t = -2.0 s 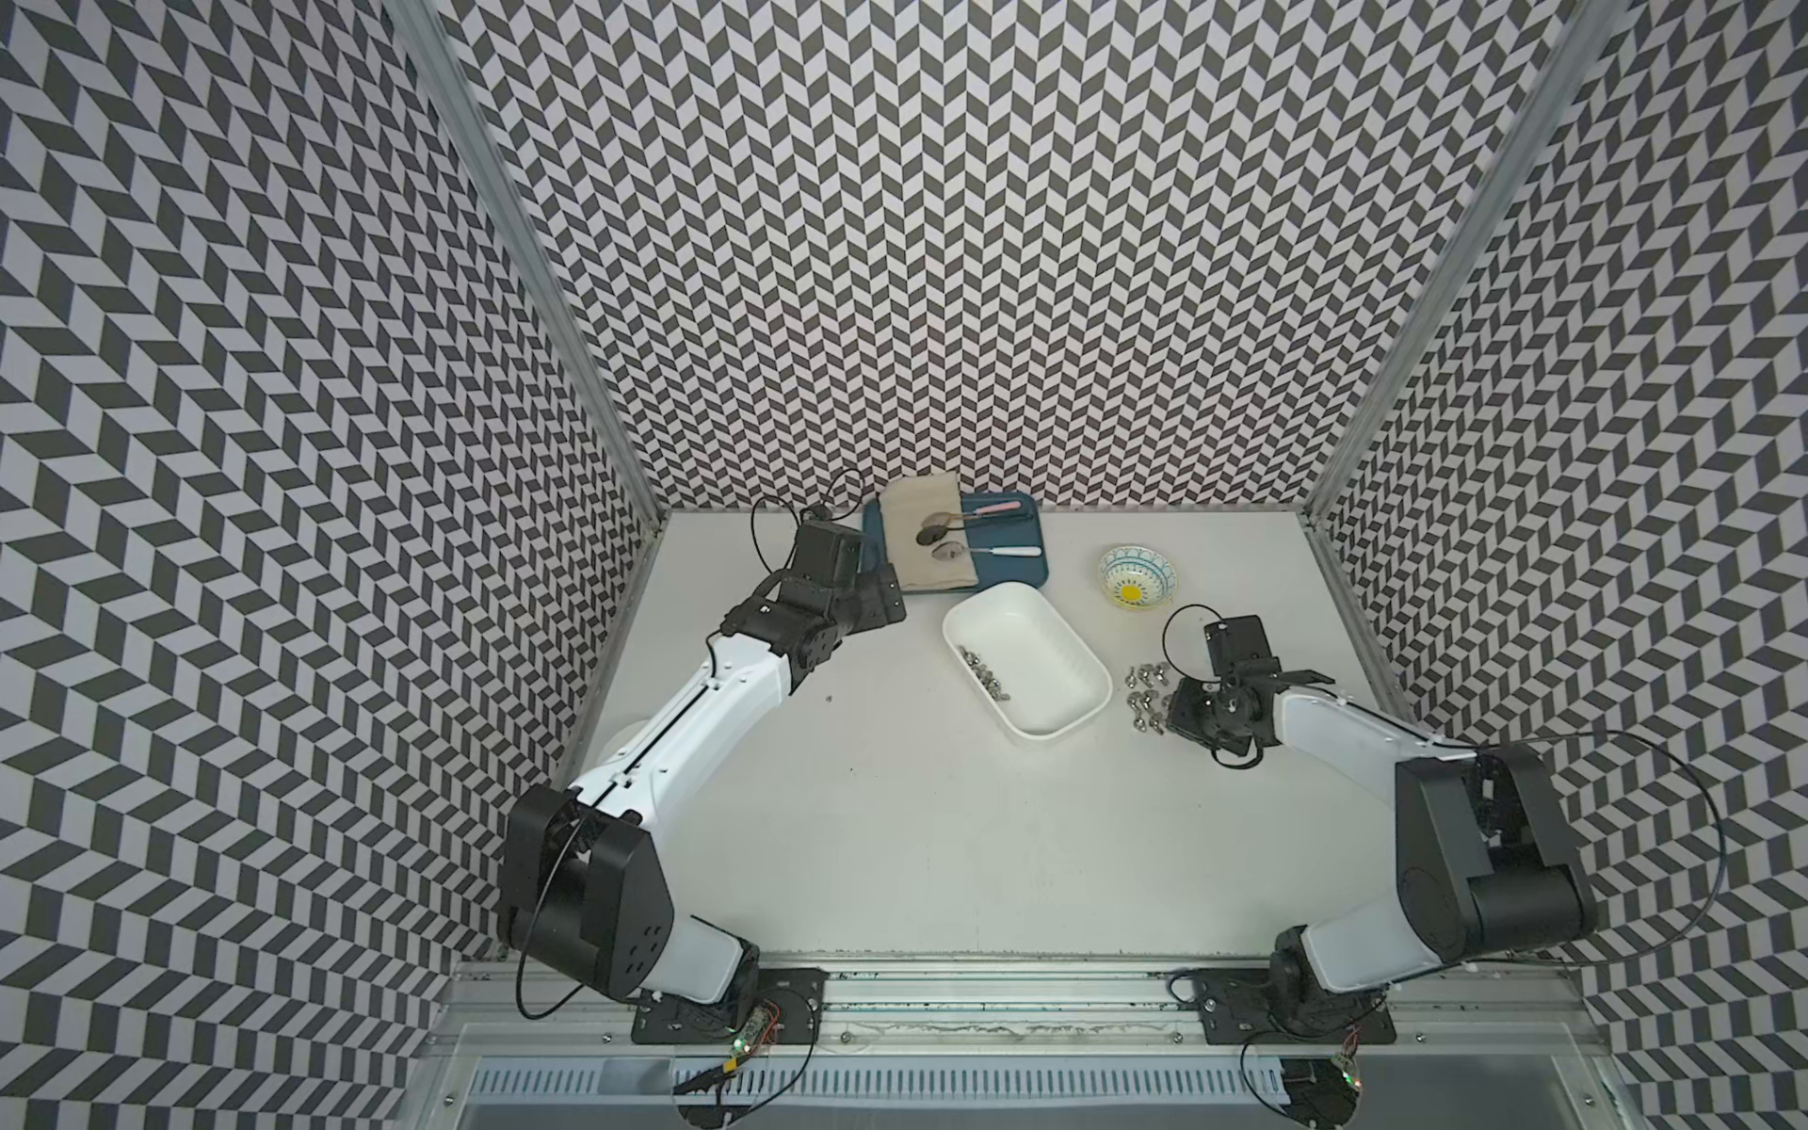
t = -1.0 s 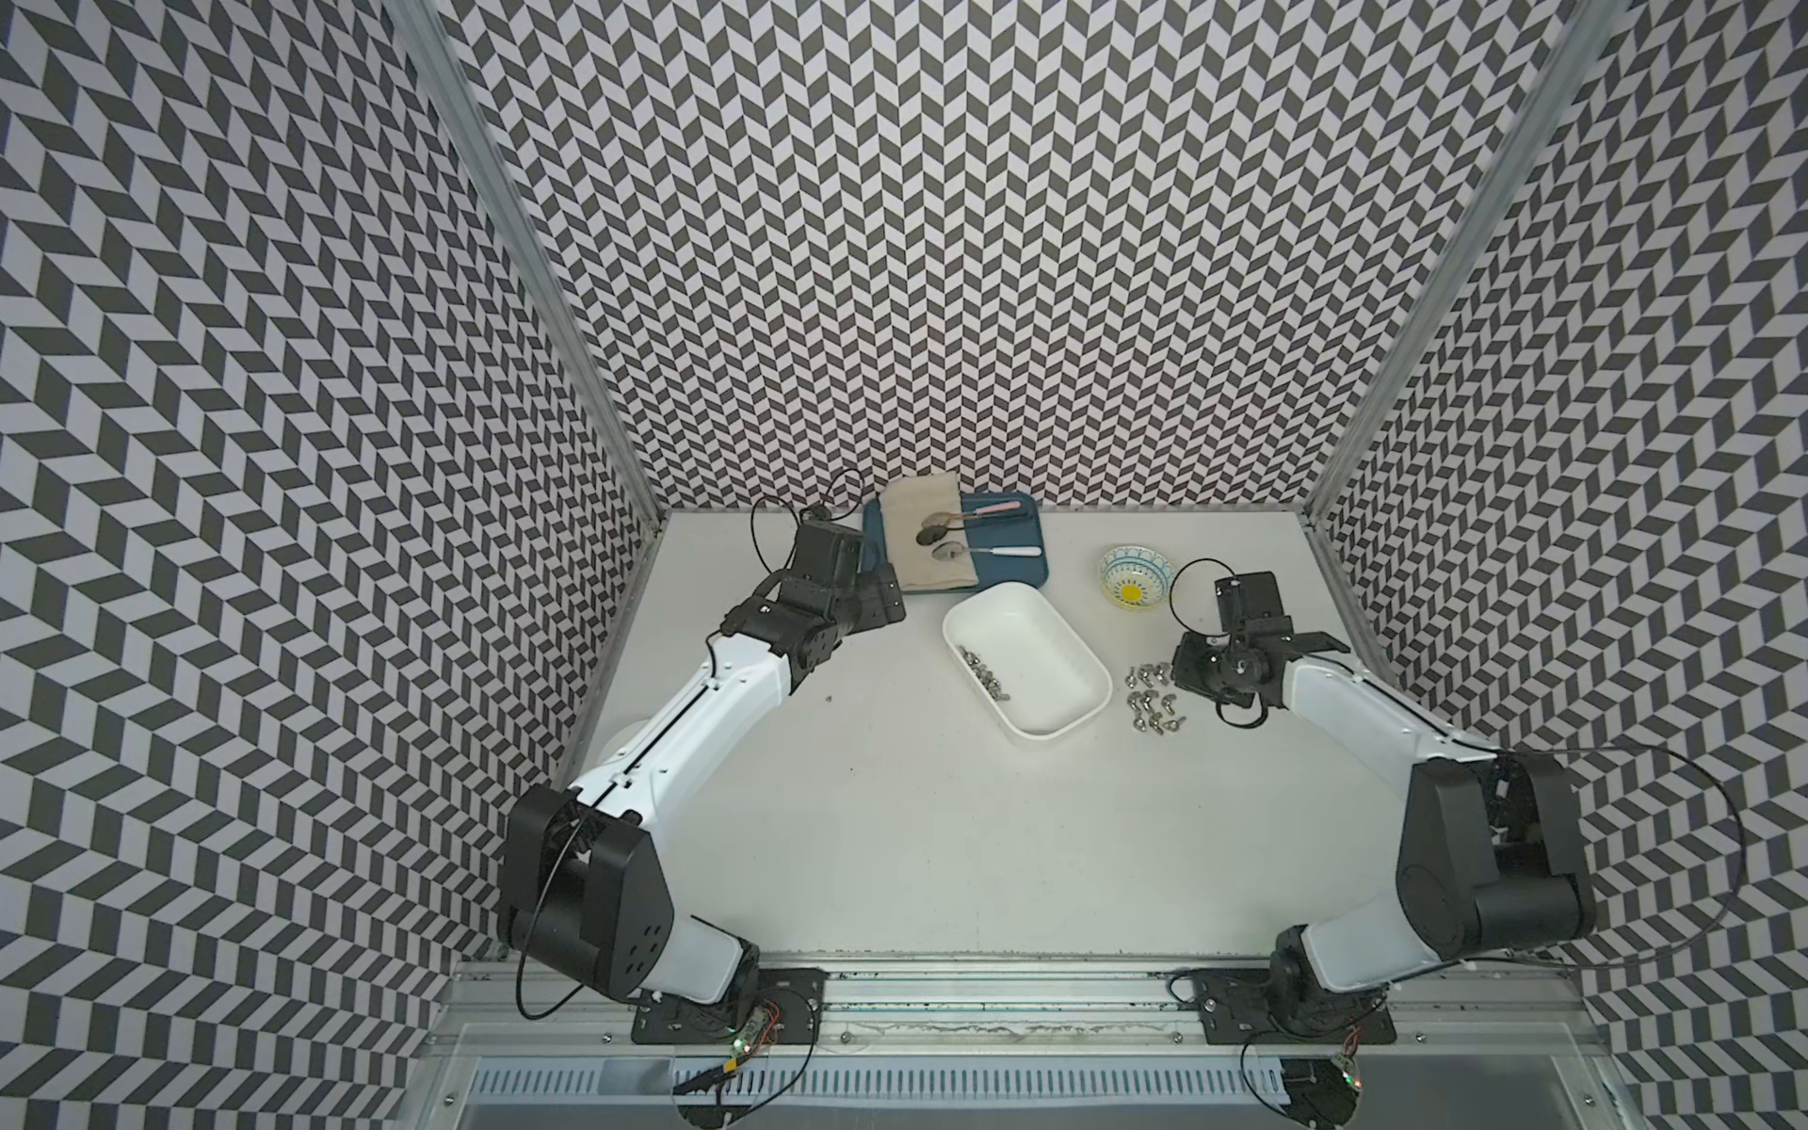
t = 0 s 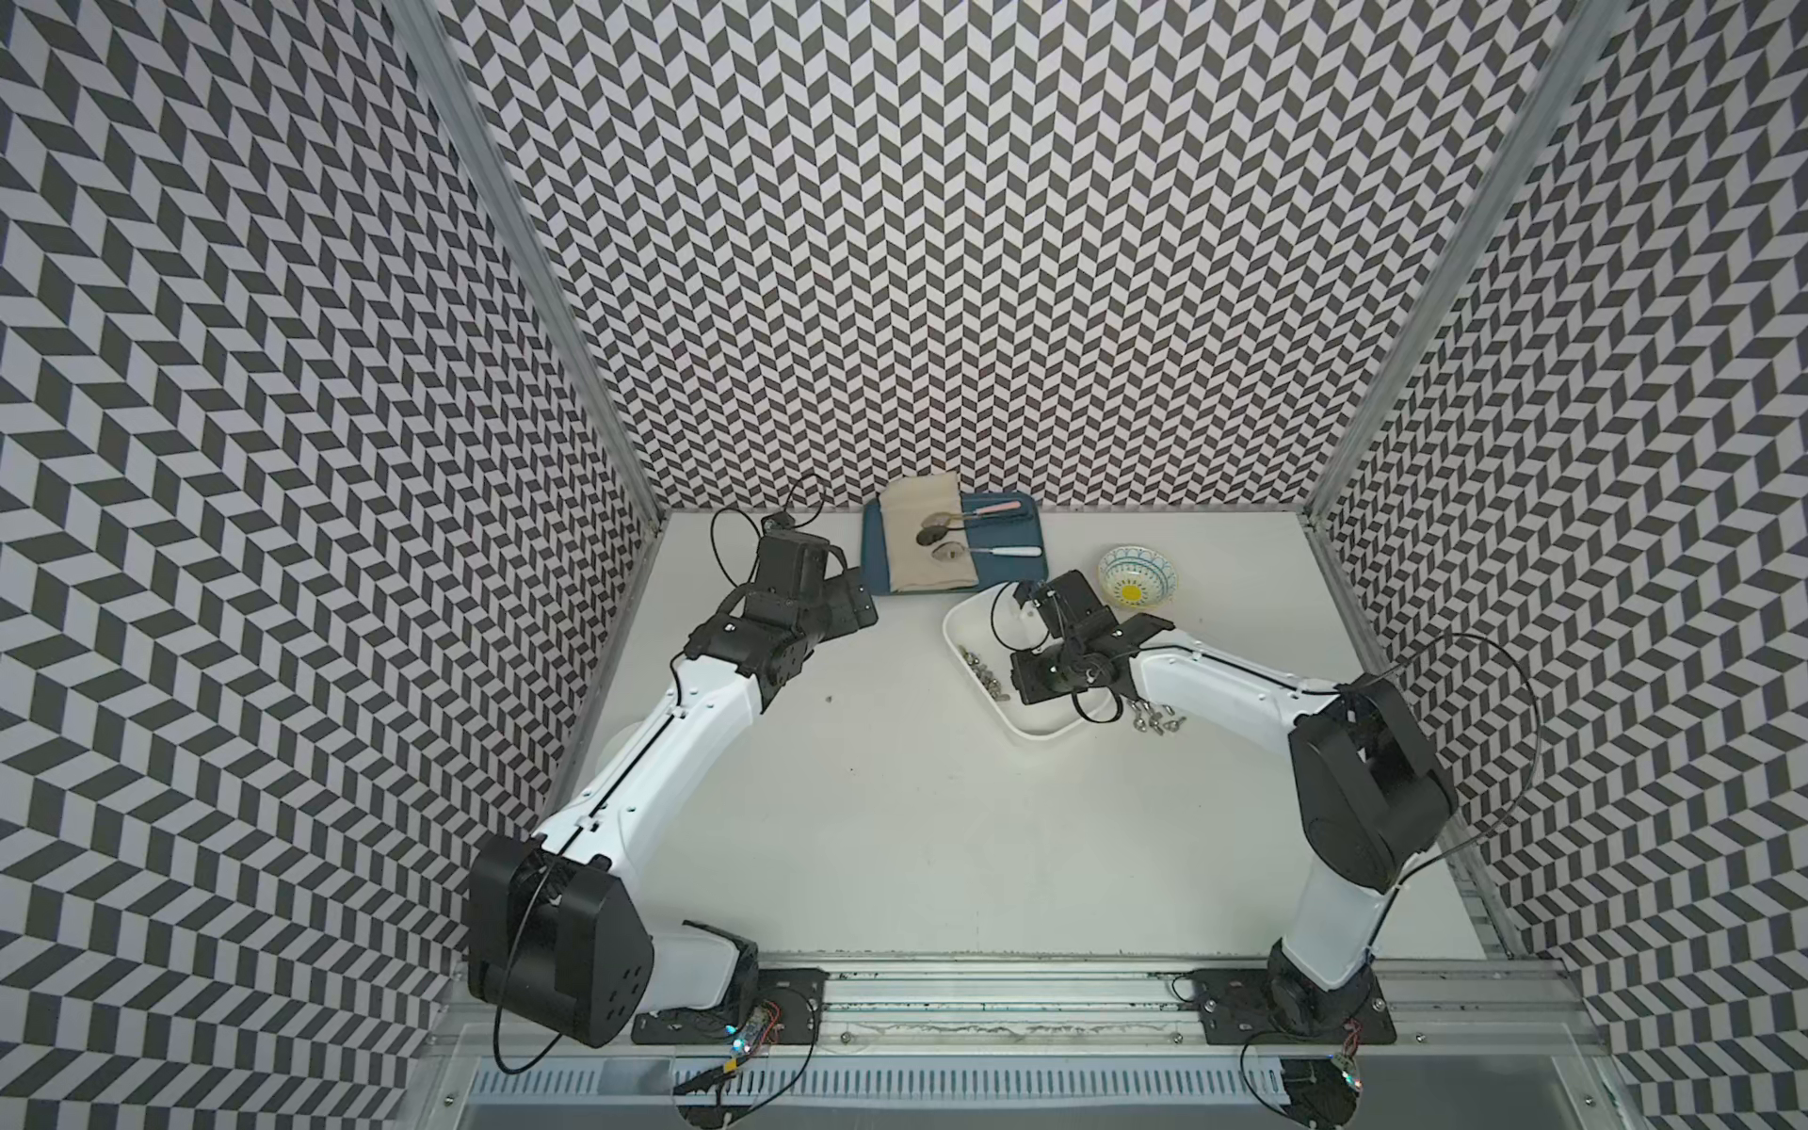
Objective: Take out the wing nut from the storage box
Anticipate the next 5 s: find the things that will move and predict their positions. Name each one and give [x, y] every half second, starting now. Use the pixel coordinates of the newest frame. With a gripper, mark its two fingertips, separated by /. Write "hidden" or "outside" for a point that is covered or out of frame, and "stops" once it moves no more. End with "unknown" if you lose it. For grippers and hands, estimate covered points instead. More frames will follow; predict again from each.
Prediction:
robot's left gripper: [796, 608]/[863, 588] [794, 612]/[861, 592] [790, 615]/[856, 594] [789, 616]/[855, 595] [786, 624]/[853, 604] [786, 625]/[852, 604] [786, 625]/[852, 603] [775, 622]/[842, 600] [783, 641]/[848, 618] stops
robot's right gripper: [1012, 681]/[1019, 680] [1010, 728]/[1014, 726] [951, 718]/[957, 715] [967, 670]/[977, 669] [974, 665]/[983, 664] [979, 663]/[983, 663] [984, 631]/[986, 631] [1084, 630]/[1087, 631] [1149, 748]/[1151, 748] stops

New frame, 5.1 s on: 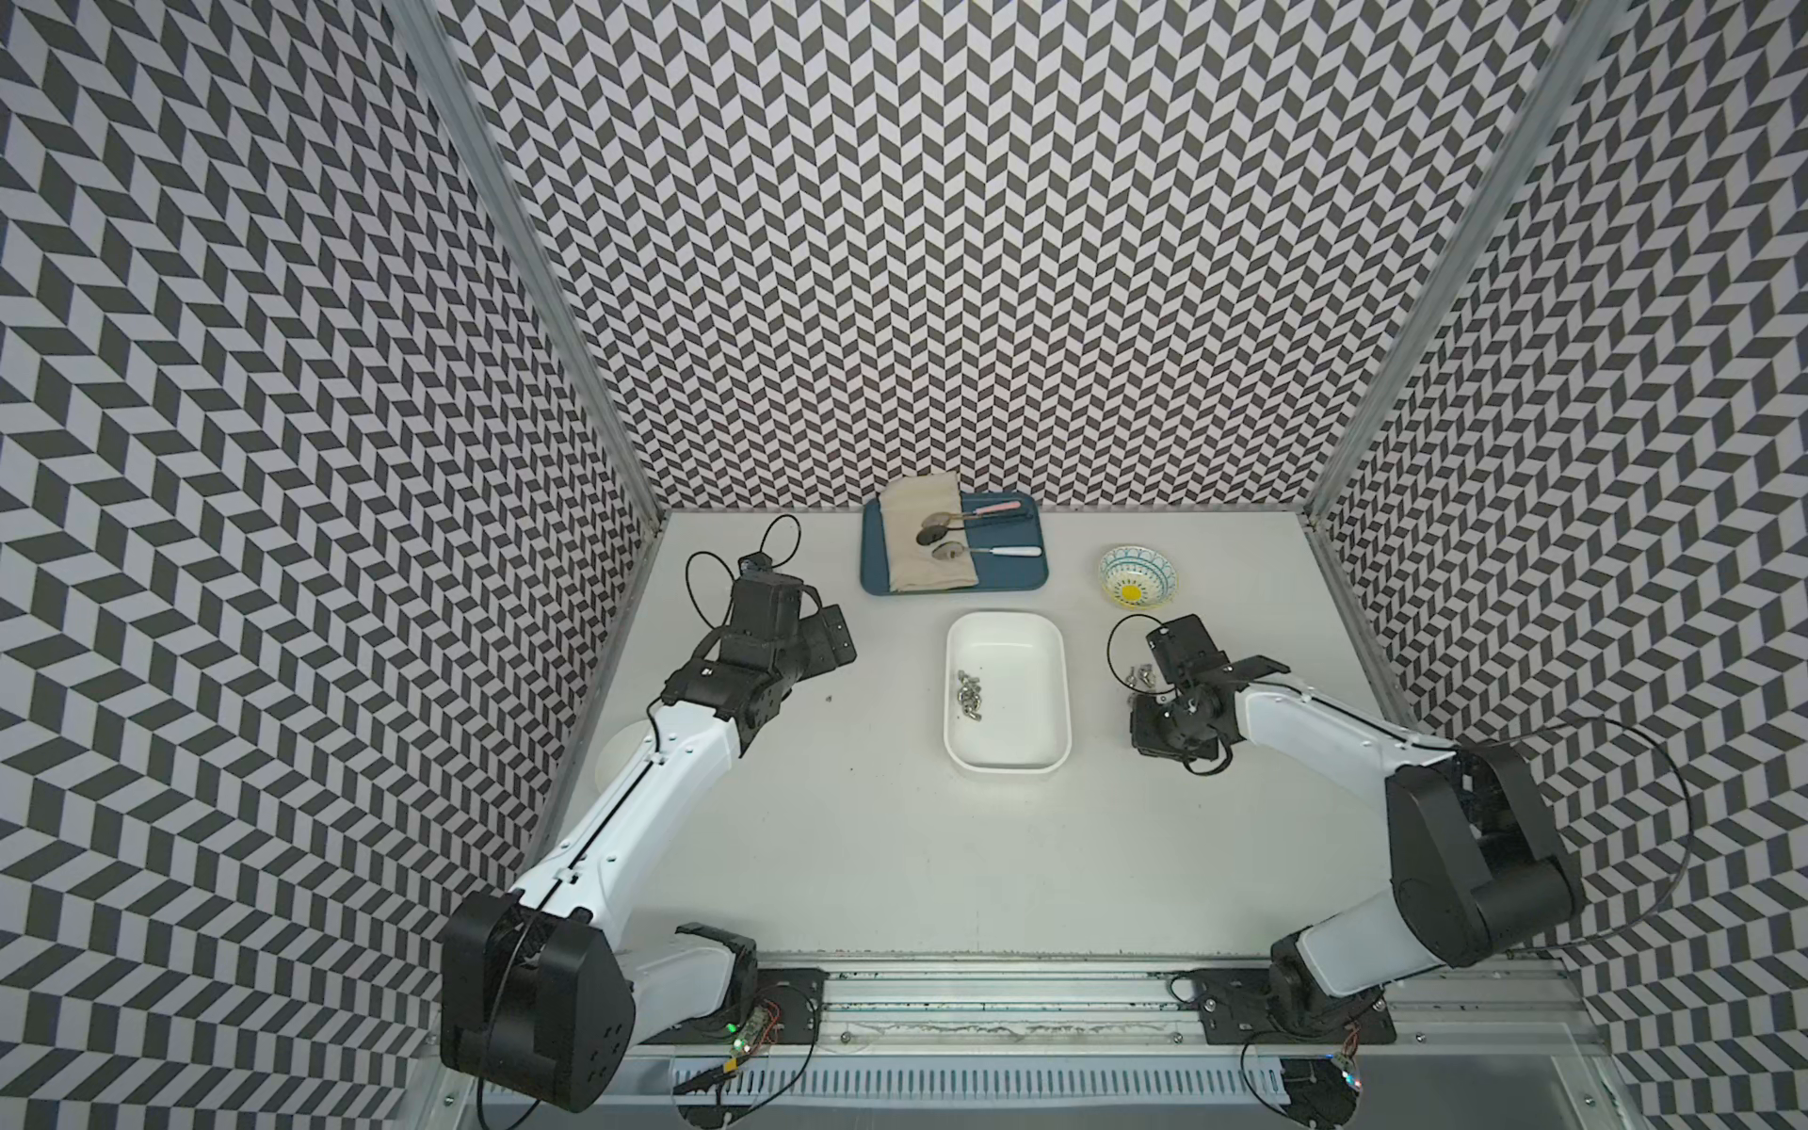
metal wing nut: [966, 684] [966, 684] hidden hidden hidden hidden hidden hidden hidden hidden [1156, 749]
robot's right gripper: [1138, 744]/[1153, 746] [1076, 618]/[1093, 620] [971, 681]/[986, 679] [958, 677]/[972, 675] [962, 670]/[973, 668] [970, 663]/[973, 662] [1022, 614]/[1024, 615] [1138, 706]/[1140, 706] [1164, 738]/[1166, 738] stops

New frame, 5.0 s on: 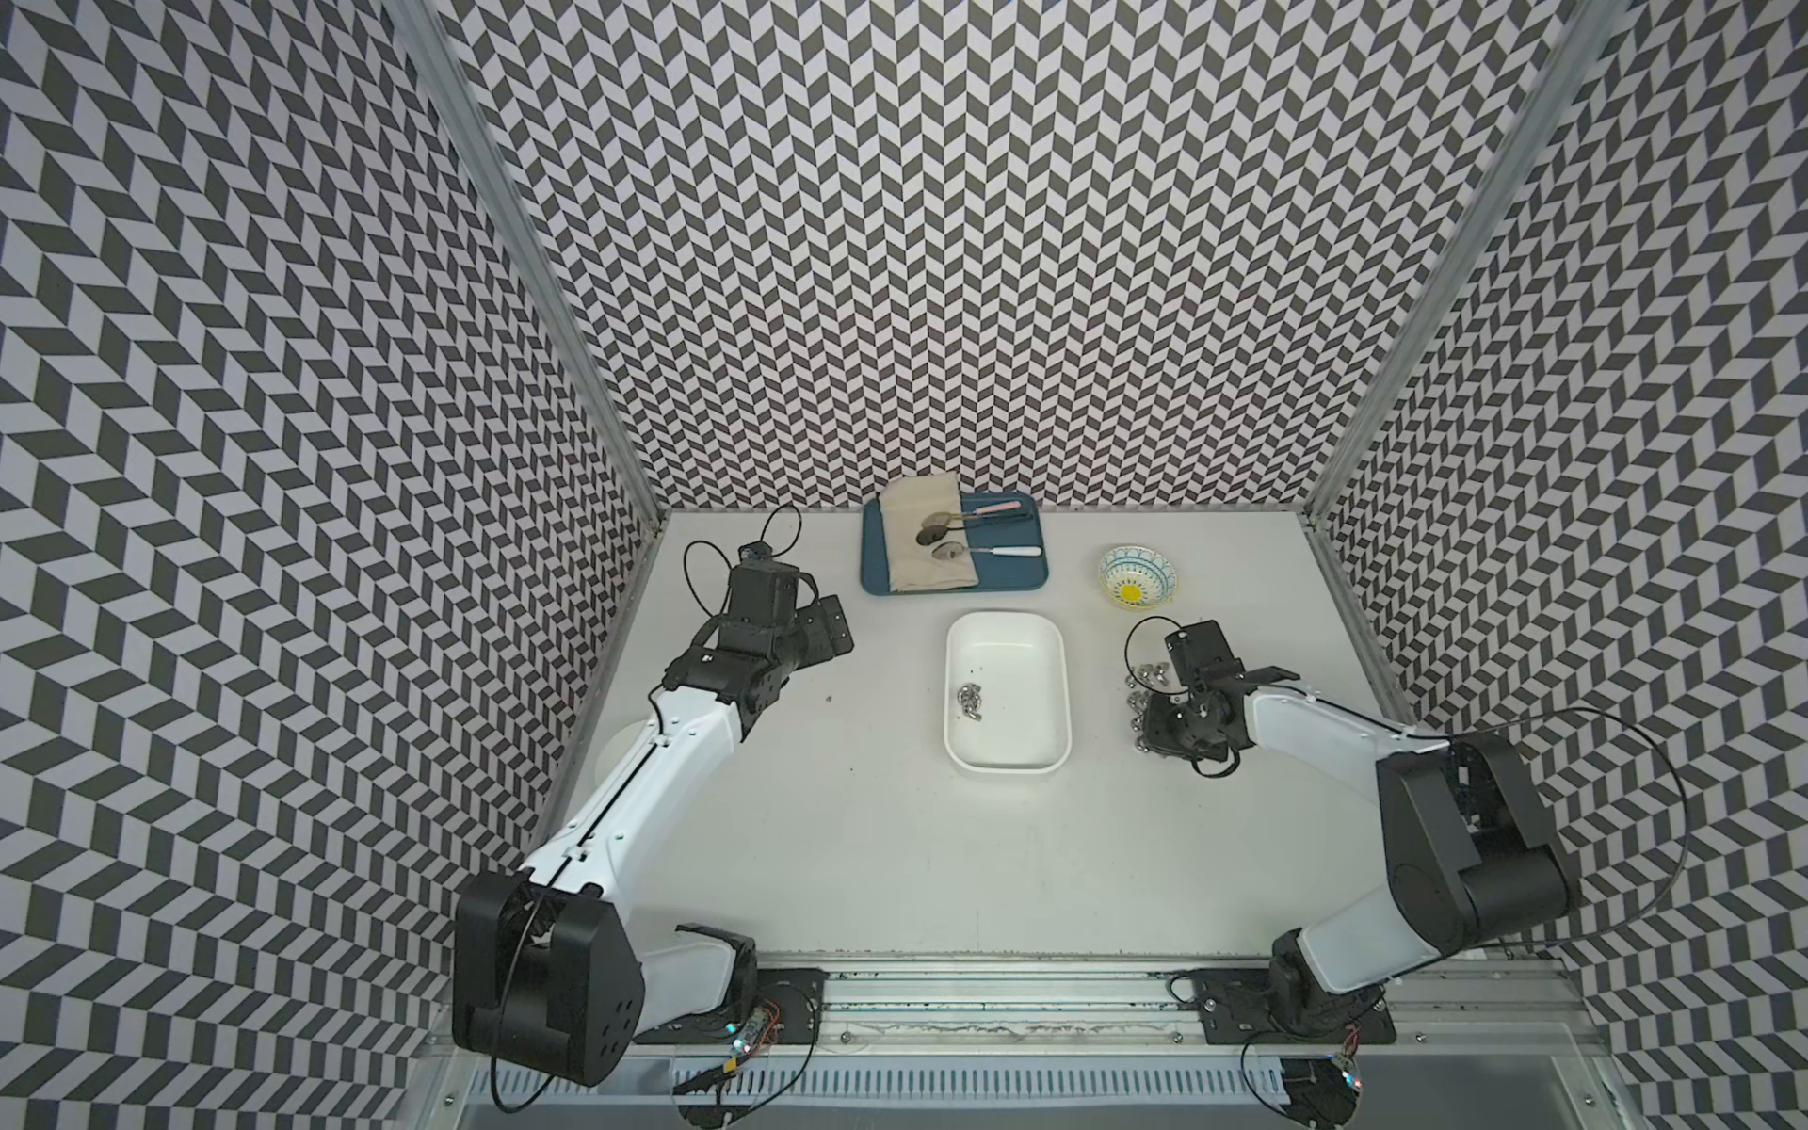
robot's right gripper: [1154, 739]/[1162, 742] [1118, 674]/[1129, 677] [977, 691]/[988, 690] [966, 711]/[977, 710] [964, 713]/[974, 711] [963, 707]/[967, 706] [969, 677]/[972, 677] [1099, 646]/[1101, 647] [1186, 724]/[1188, 725] [1182, 751]/[1184, 752] [1172, 749]/[1176, 751]

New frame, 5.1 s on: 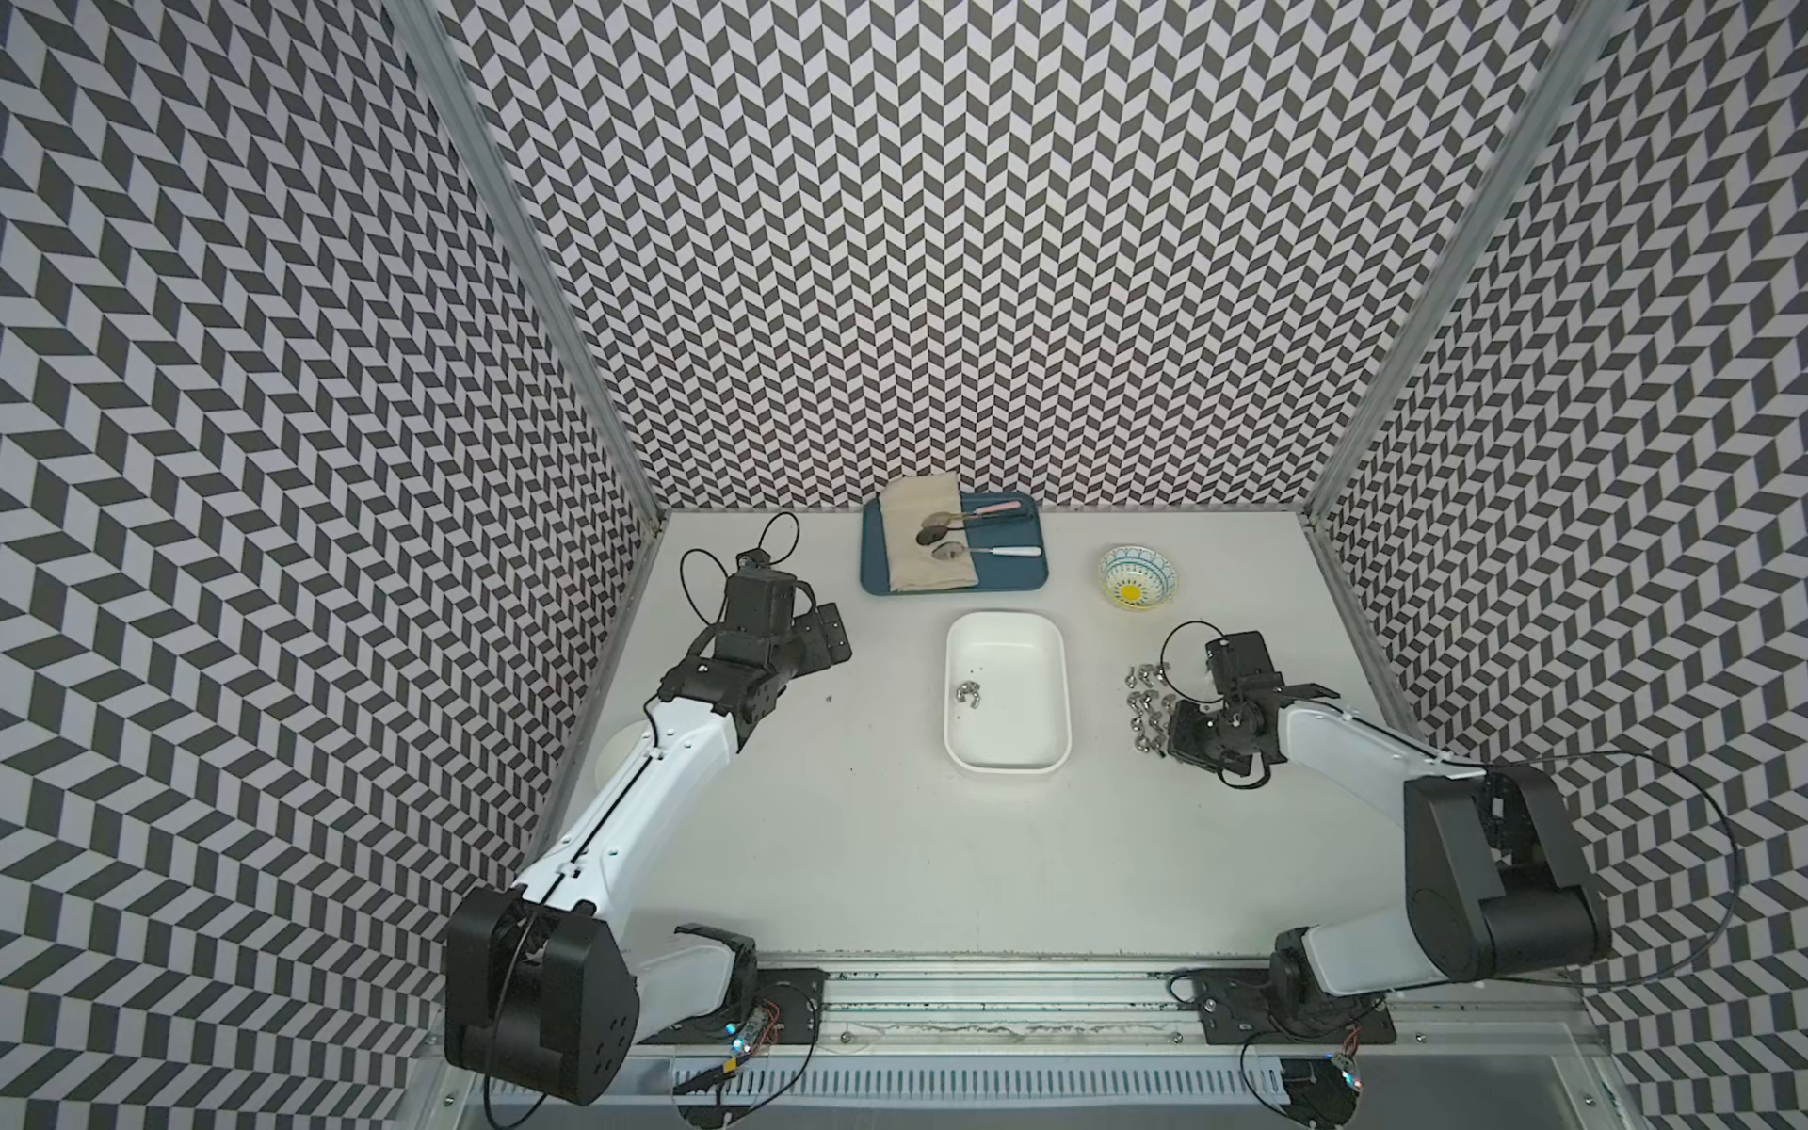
robot's right gripper: [1171, 749]/[1176, 751] [1169, 709]/[1181, 714] [1055, 644]/[1068, 645] [965, 673]/[977, 671] [970, 687]/[981, 685] [973, 692]/[980, 690] [983, 688]/[986, 687] [1057, 653]/[1059, 653] [1139, 735]/[1141, 735] [1146, 760]/[1149, 760] [1146, 762]/[1152, 762]

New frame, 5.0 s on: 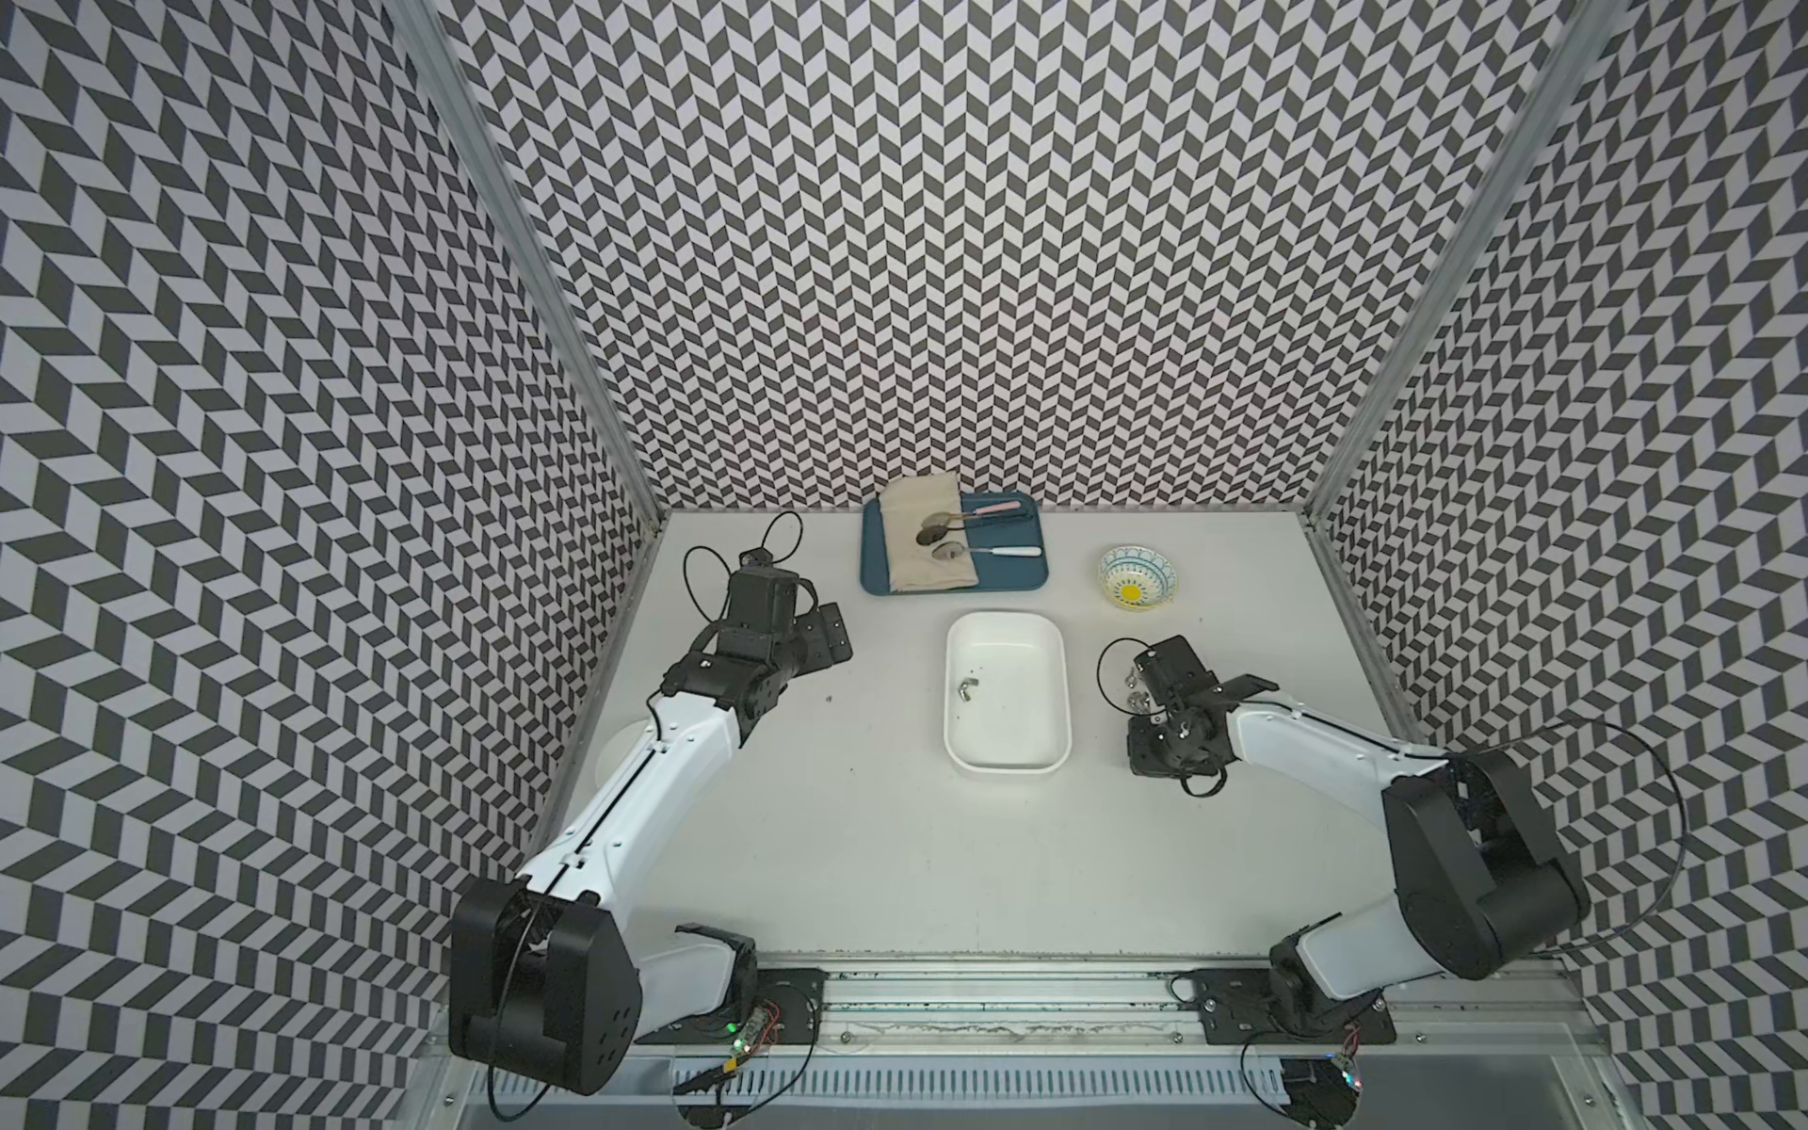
robot's right gripper: [1146, 762]/[1151, 762] [1140, 749]/[1151, 750] [1033, 663]/[1044, 663] [972, 682]/[984, 684] [959, 685]/[970, 687] [956, 682]/[968, 684] [959, 680]/[962, 681] [1018, 642]/[1021, 643] [1147, 719]/[1151, 720] [1169, 763]/[1172, 764] [1162, 762]/[1166, 763]

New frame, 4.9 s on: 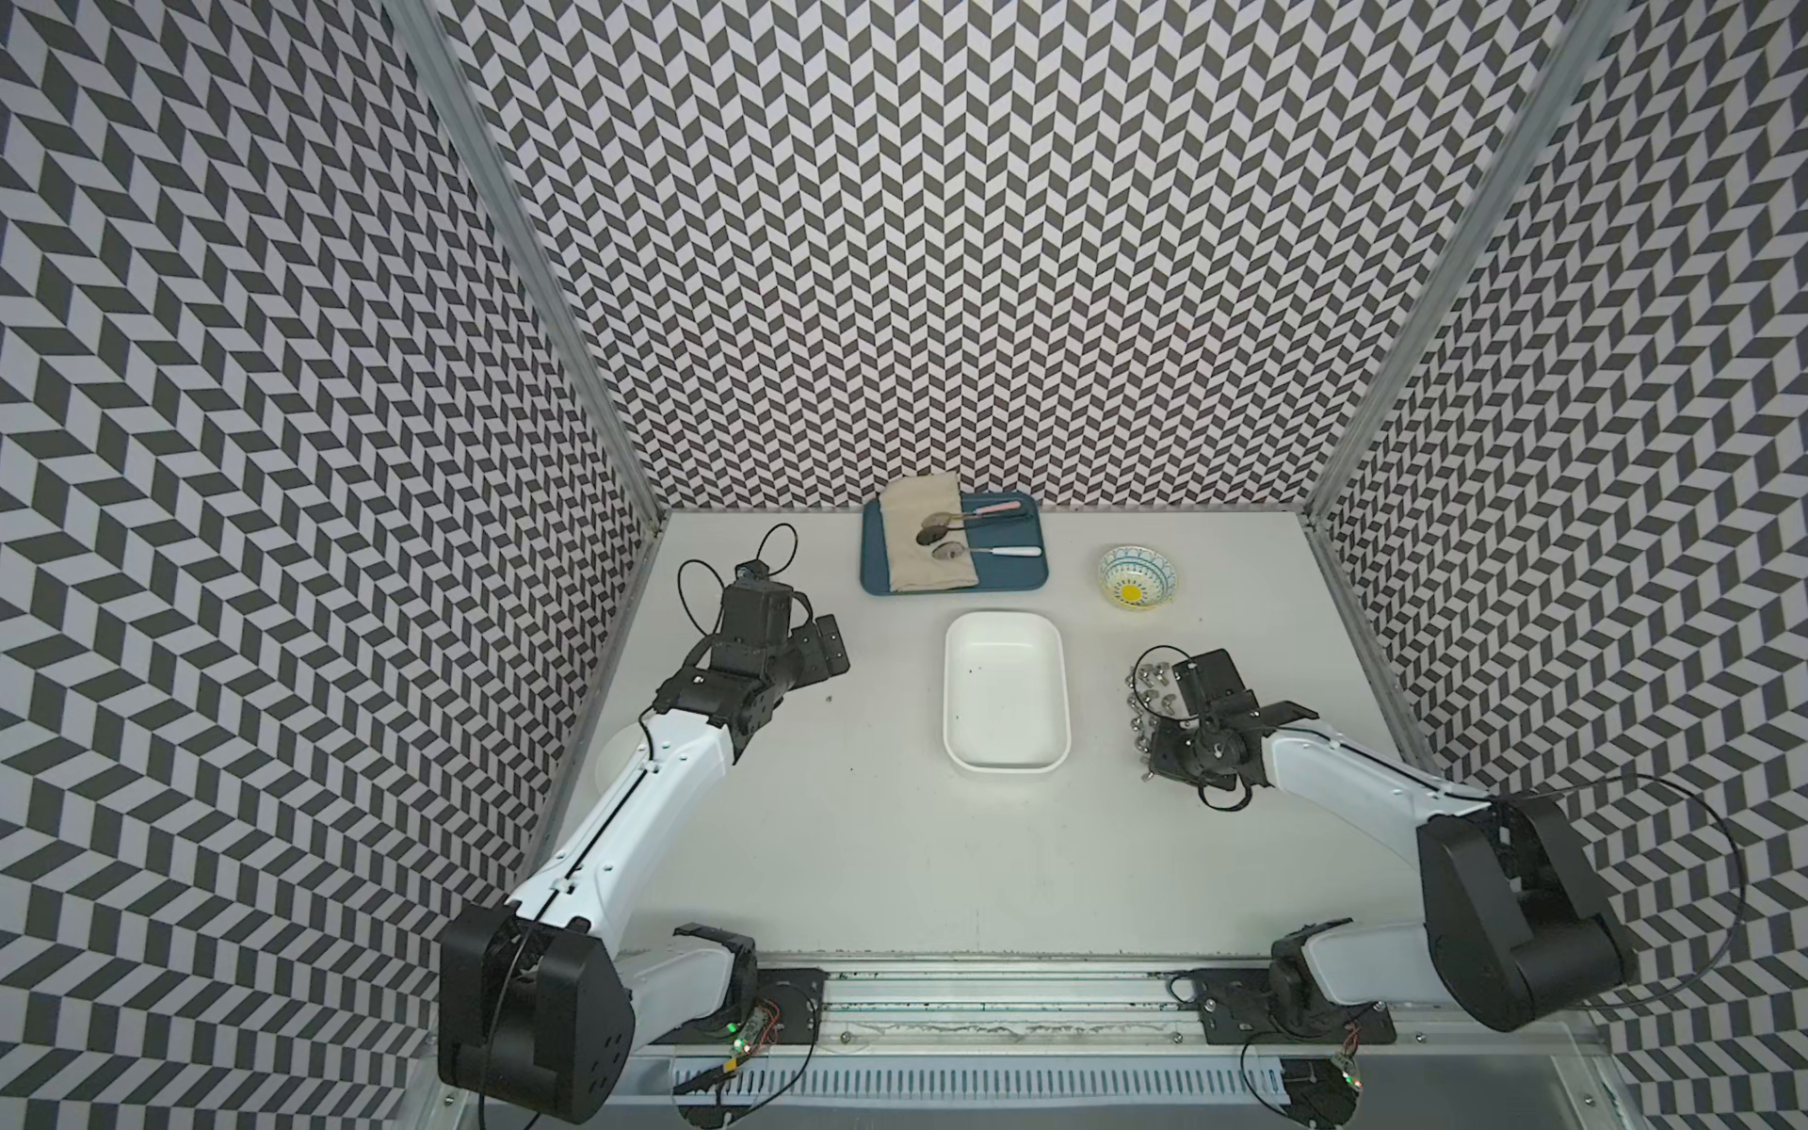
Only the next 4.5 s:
robot's left gripper: [769, 654]/[836, 634] [769, 654]/[836, 634] [768, 648]/[835, 628] [723, 632]/[794, 606] [684, 676]/[754, 654] [697, 666]/[766, 647] [714, 656]/[783, 646] [718, 654]/[787, 646] [742, 643]/[811, 650] [744, 644]/[812, 651]
robot's right gripper: [1163, 761]/[1167, 762] [1156, 762]/[1167, 766] [1135, 678]/[1195, 695] [1202, 582]/[1271, 608] [1240, 649]/[1308, 676] [1214, 661]/[1284, 673] [1215, 642]/[1286, 655] stops

